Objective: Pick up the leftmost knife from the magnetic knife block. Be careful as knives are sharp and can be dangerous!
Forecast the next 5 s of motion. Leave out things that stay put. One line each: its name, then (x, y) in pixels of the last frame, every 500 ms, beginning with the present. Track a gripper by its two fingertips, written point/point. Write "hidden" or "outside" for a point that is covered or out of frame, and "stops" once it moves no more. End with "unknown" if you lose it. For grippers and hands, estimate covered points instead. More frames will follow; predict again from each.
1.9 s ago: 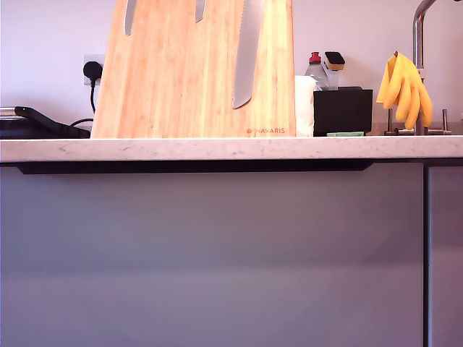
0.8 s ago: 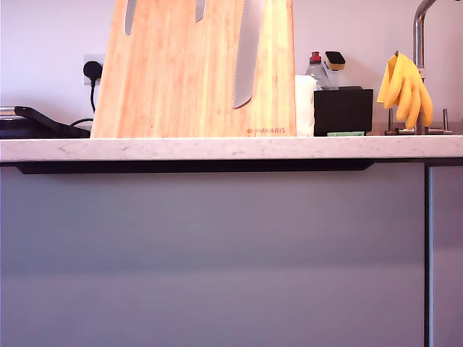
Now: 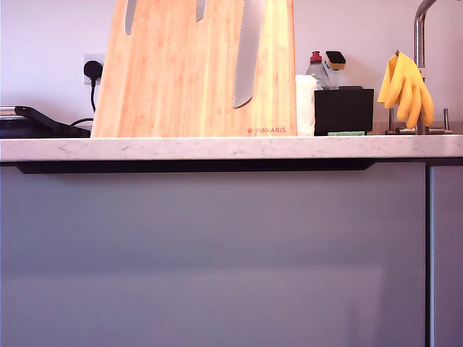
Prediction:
right gripper: outside (347, 13)/(362, 40) (317, 19)/(328, 42) (298, 40)/(305, 65) (281, 49)/(290, 71) (268, 58)/(279, 77) (267, 61)/(275, 74) (269, 59)/(274, 70) stops

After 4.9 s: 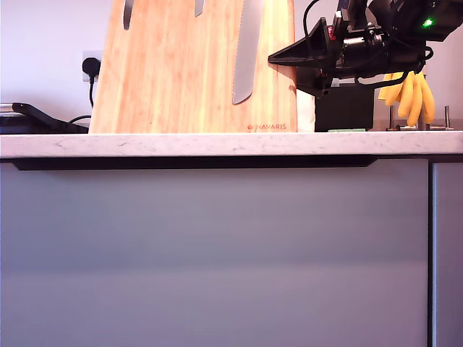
small serrated knife: (129, 13) (129, 13) (128, 13) (128, 12) (128, 12) (127, 12) (127, 12) (127, 12) (128, 10) (121, 1) hidden

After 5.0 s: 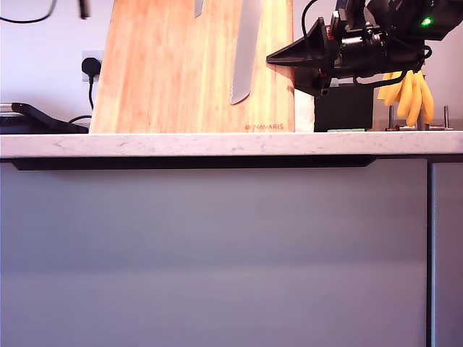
small serrated knife: hidden (52, 12) (40, 14) hidden hidden hidden hidden hidden hidden hidden hidden
left gripper: outside (93, 7)/(95, 1) (87, 17)/(91, 11) outside outside (47, 11)/(52, 4) (33, 20)/(39, 13) (17, 34)/(22, 26) outside (0, 69)/(4, 63) (10, 81)/(14, 75)

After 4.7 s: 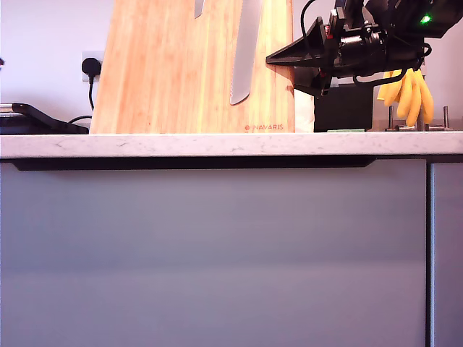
small serrated knife: hidden hidden (9, 105) (12, 121) hidden hidden hidden hidden hidden hidden hidden
left gripper: (0, 69)/(4, 63) (17, 89)/(21, 83) (34, 108)/(39, 103) (38, 132)/(43, 127) (32, 135)/(35, 133) (27, 136)/(32, 134) (19, 121)/(27, 118) (7, 56)/(13, 53) outside outside outside
right gripper: (265, 60)/(271, 71) (265, 60)/(271, 71) (265, 60)/(271, 71) (265, 60)/(271, 71) (265, 60)/(271, 71) (265, 60)/(271, 71) (265, 60)/(271, 71) (265, 60)/(271, 71) (263, 61)/(270, 74) (260, 61)/(274, 84) (289, 54)/(295, 76)

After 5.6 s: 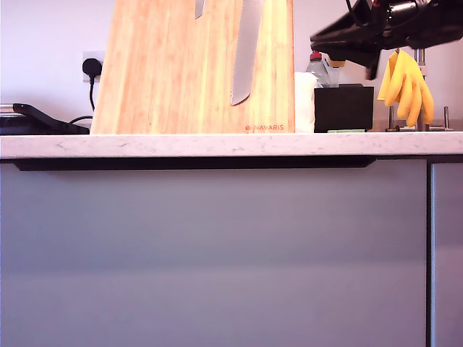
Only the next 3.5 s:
right gripper: (310, 38)/(311, 46) (324, 49)/(328, 53) outside outside outside outside outside outside

